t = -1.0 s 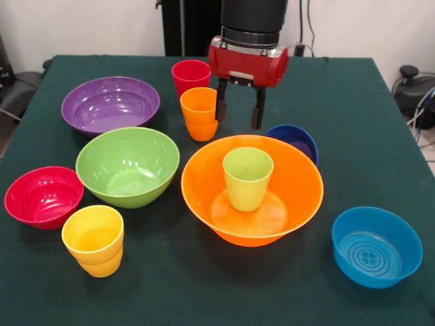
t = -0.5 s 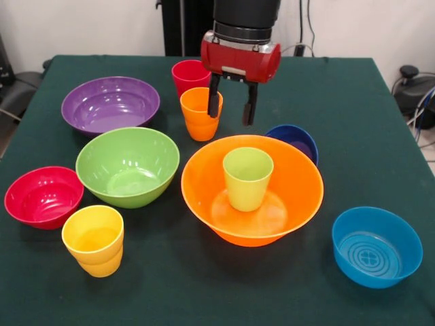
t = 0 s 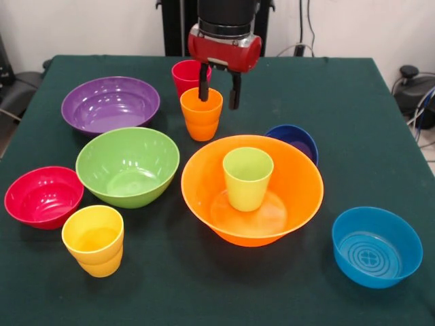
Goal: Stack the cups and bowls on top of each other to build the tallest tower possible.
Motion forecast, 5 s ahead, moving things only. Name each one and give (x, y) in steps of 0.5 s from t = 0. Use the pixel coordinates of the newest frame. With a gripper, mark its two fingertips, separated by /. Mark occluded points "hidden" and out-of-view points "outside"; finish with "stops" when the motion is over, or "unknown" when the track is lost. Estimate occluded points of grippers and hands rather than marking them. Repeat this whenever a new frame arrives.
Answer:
orange cup: (201, 114) (201, 114) (201, 114) (201, 114) (203, 112) (207, 108) (203, 113) (188, 111) (181, 112) (194, 101) (207, 84)
robot gripper: (203, 101)/(233, 109) (200, 87)/(229, 95) (202, 86)/(230, 94) (207, 93)/(235, 101) (212, 107)/(240, 114) (212, 117)/(241, 123) (203, 119)/(232, 126) (198, 123)/(209, 127) (192, 125)/(203, 128) (205, 116)/(216, 120) (217, 100)/(228, 104)

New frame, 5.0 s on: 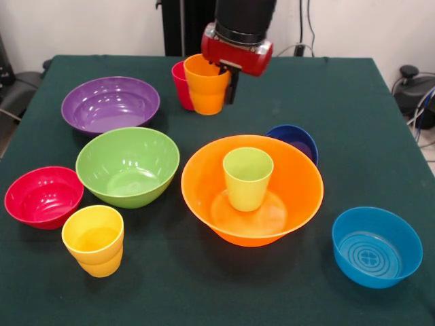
orange cup: (207, 84) (241, 89) (270, 105) (287, 105) (302, 113) (303, 141) (295, 163) (290, 178) (291, 204) stops
large orange bowl: (252, 190) (252, 190) (252, 190) (252, 190) (252, 190) (252, 190) (252, 190) (255, 191) (266, 196) stops
small dark blue bowl: (290, 149) (290, 149) (293, 150) (294, 151) (289, 149) (289, 149) (289, 149) (289, 149) (286, 149) (282, 147) (281, 147)
robot gripper: (217, 100)/(228, 104) (251, 105)/(262, 109) (279, 121)/(291, 125) (297, 122)/(309, 126) (313, 130)/(325, 135) (314, 158)/(326, 162) (305, 181)/(318, 186) (298, 194)/(313, 199) (287, 194)/(324, 206) (286, 192)/(323, 204) (285, 187)/(322, 200)

